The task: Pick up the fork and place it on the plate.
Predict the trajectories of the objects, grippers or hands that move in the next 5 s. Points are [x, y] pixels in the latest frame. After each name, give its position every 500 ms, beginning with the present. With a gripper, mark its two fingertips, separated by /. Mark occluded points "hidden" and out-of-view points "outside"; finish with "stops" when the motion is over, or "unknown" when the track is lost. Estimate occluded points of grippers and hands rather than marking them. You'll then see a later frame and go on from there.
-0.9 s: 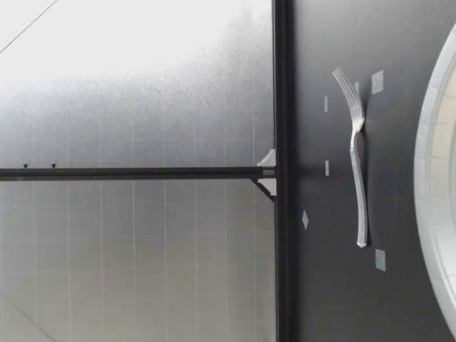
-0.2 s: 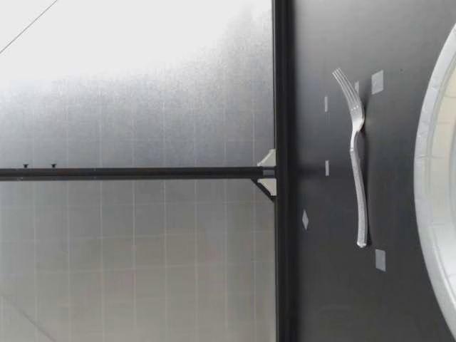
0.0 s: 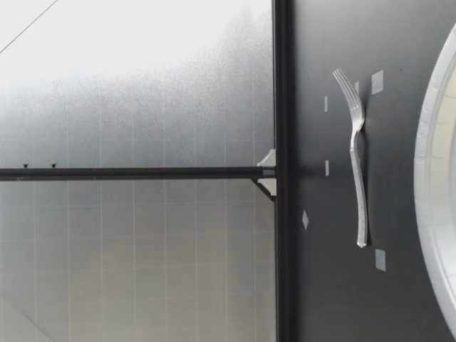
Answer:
clear plastic fork: [355, 154] [355, 154] [355, 154] [355, 154] [355, 154] [355, 154] [340, 155] [159, 126] [35, 98] [17, 82] [5, 73]
robot's left gripper: outside [27, 287]/[14, 287] [266, 195]/[280, 192] [304, 178]/[320, 174] [315, 163]/[332, 158] [332, 159]/[349, 154] [343, 156]/[345, 156] [119, 116]/[120, 115] outside outside outside
robot's right gripper: outside outside outside outside outside outside outside outside outside outside/[45, 46] [25, 72]/[63, 93]

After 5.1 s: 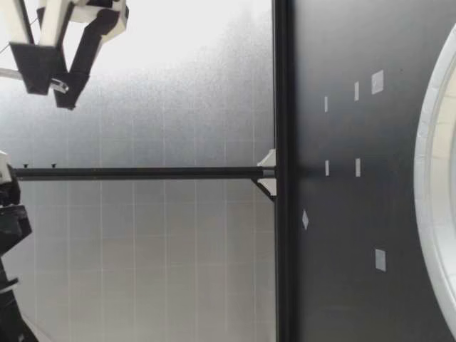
clear plastic fork: [4, 73] [6, 70] [1, 68] hidden hidden [345, 6] hidden hidden hidden hidden hidden
robot's left gripper: outside outside outside [40, 244]/[9, 252] [96, 248]/[76, 253] [96, 248]/[80, 253] [100, 250]/[88, 255] [107, 253]/[98, 259] [112, 255]/[104, 261] [108, 255]/[106, 261] [47, 302]/[27, 325]
robot's right gripper: [29, 75]/[64, 94] [42, 81]/[51, 86] [30, 74]/[37, 78] outside outside outside outside outside outside outside outside

